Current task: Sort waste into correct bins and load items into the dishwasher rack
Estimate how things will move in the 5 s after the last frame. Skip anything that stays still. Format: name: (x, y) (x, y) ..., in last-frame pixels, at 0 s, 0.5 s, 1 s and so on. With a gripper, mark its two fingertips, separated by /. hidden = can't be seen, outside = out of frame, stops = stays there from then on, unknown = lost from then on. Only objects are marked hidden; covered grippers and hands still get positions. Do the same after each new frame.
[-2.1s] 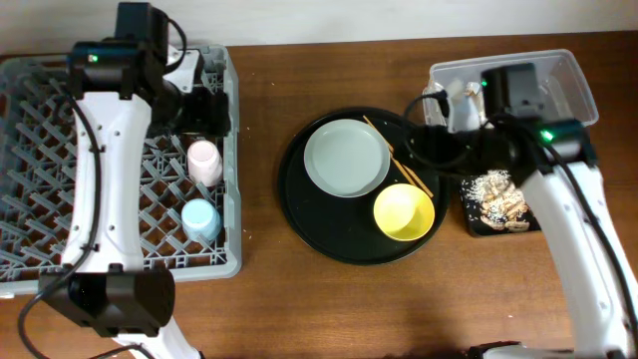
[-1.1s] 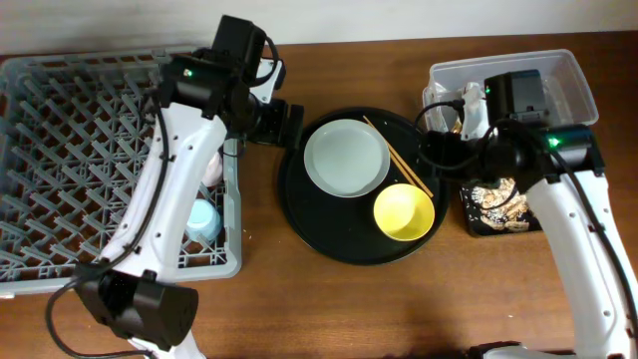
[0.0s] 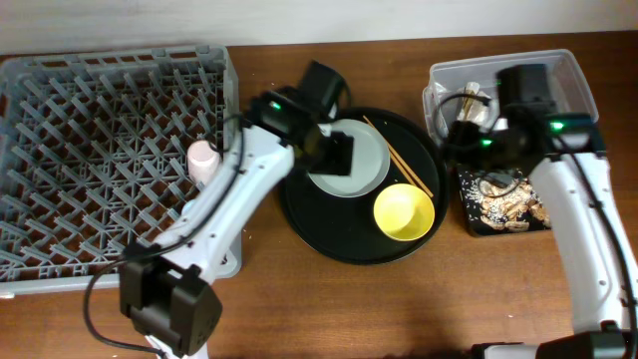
yellow bowl: (404, 212) (404, 212) (403, 216) (374, 186) (273, 99) (153, 43) (171, 71) (174, 75) (175, 72) (176, 70) (178, 67)
robot's left gripper: (306, 161)/(346, 162) (361, 189)/(393, 195) (375, 209)/(383, 211) (370, 200)/(370, 200) (206, 81)/(206, 81) (139, 52)/(139, 52) (158, 74)/(158, 74) (161, 79)/(161, 79) (165, 83)/(165, 83) (162, 77)/(162, 77) (171, 69)/(171, 69)
robot's right gripper: (441, 152)/(475, 168) (493, 157)/(535, 190) (494, 162)/(538, 195) (495, 163)/(539, 195) (496, 162)/(540, 195) (497, 159)/(541, 191) (499, 160)/(544, 191) stops

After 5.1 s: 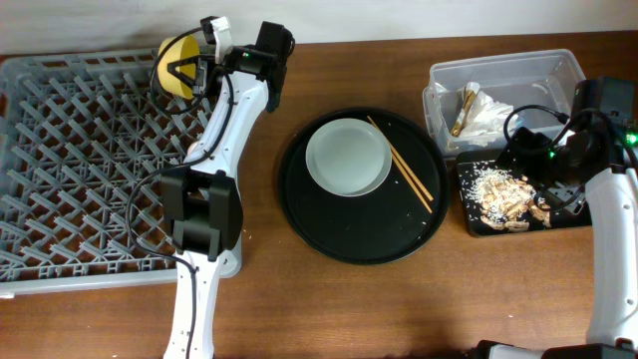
yellow bowl: (178, 66) (181, 72) (186, 76) (194, 82) (202, 96) stops
pale grey plate: (348, 158) (348, 158) (348, 158) (348, 158) (348, 158) (348, 158) (348, 158) (348, 158) (298, 132) (215, 89) (133, 46)
robot's left gripper: (171, 69)/(171, 69) (176, 77)/(176, 77) (174, 79)/(174, 79) (174, 82)/(186, 83) (197, 73)/(223, 83) (292, 120)/(321, 123) (312, 130)/(332, 129) (304, 144)/(322, 143) (316, 150)/(316, 150) (305, 110)/(305, 110) (82, 46)/(82, 46)

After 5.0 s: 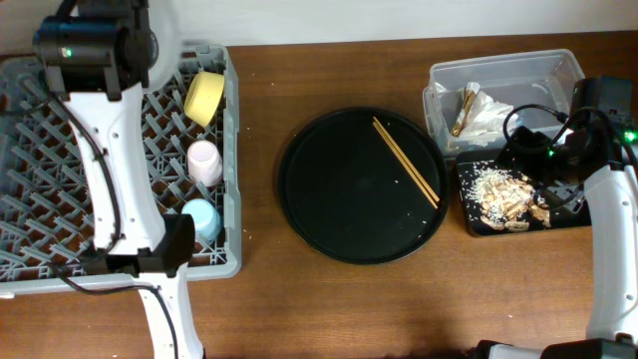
pale grey plate: (133, 46) (132, 55) (131, 64) (132, 68) (133, 65) (123, 67) (133, 74) (144, 82) (151, 87) stops
robot's left gripper: (82, 46)/(82, 46) (73, 66)/(73, 66) (107, 67)/(107, 67) (114, 76)/(114, 76) (119, 77)/(119, 77) (108, 80)/(108, 80) (119, 95)/(119, 95) (105, 95)/(150, 84) (188, 71)/(240, 58) (339, 109)/(383, 109) (389, 137)/(426, 141)

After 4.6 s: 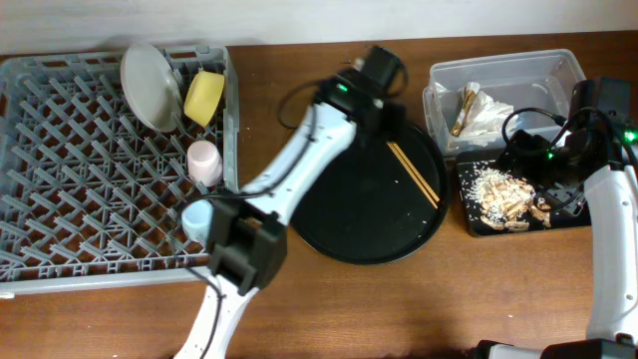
wooden chopstick: (405, 166) (405, 166) (405, 166) (394, 172) (385, 177) (377, 181) (371, 184) (370, 185) (357, 178) (304, 143) (209, 142)
robot's left gripper: (356, 125)/(397, 127) (395, 140)/(431, 146) (409, 157)/(434, 166) (389, 165)/(414, 174) (374, 169)/(391, 177) (370, 168)/(373, 169) (353, 144)/(361, 141) (359, 171)/(368, 167) (359, 172)/(359, 172) (321, 110)/(321, 110) (189, 107)/(189, 107)

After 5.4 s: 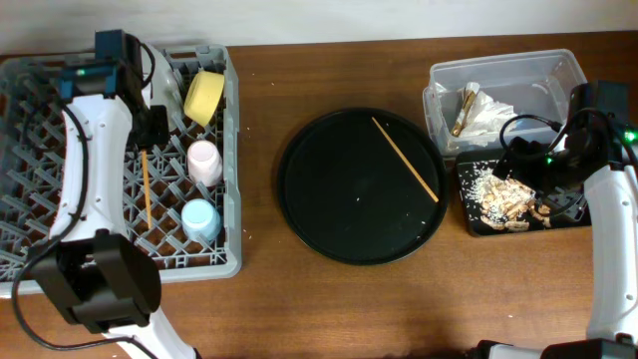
wooden chopstick: (146, 172) (155, 174) (166, 169) stops
wooden chopstick: (406, 160) (406, 160) (406, 160) (406, 160) (406, 160) (406, 160) (406, 160) (406, 160) (400, 164) (372, 178) (349, 188)
robot's left gripper: (146, 145)/(146, 145) (141, 152)/(165, 152) (187, 114)/(216, 113) (332, 107)/(364, 103) (378, 140)/(406, 137) (384, 131)/(414, 132) (387, 155)/(415, 158) (401, 133)/(425, 145) (404, 143)/(423, 157) (384, 160)/(404, 173) (353, 148)/(371, 148)

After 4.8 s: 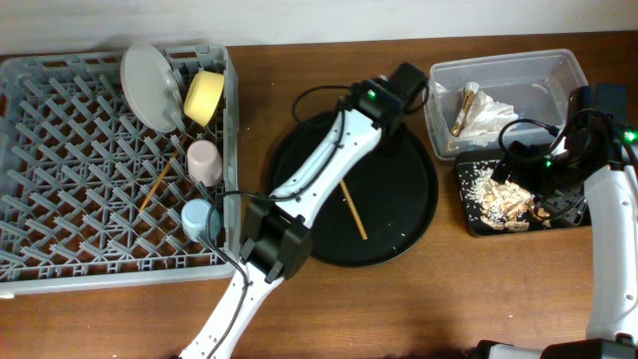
wooden chopstick: (345, 189) (355, 186) (359, 184) (340, 169) (308, 143) (276, 118) (242, 131) (207, 155) (172, 178) stops
robot's left gripper: (366, 139)/(384, 144) (322, 149)/(338, 143) (343, 174)/(358, 169) (348, 179)/(354, 177) (350, 178)/(350, 178) (287, 82)/(287, 82) (155, 139)/(155, 139) (153, 142)/(153, 142) (145, 140)/(184, 142) (142, 111)/(194, 113) (134, 97)/(190, 100)
robot's right gripper: (495, 178)/(544, 206) (495, 180)/(544, 207) (495, 180)/(544, 207) (495, 180)/(544, 207) (495, 179)/(544, 207) (495, 178)/(544, 204) (495, 178)/(544, 205) (494, 182)/(544, 208) (495, 181)/(544, 207) (502, 174)/(554, 199) (542, 192)/(609, 217)

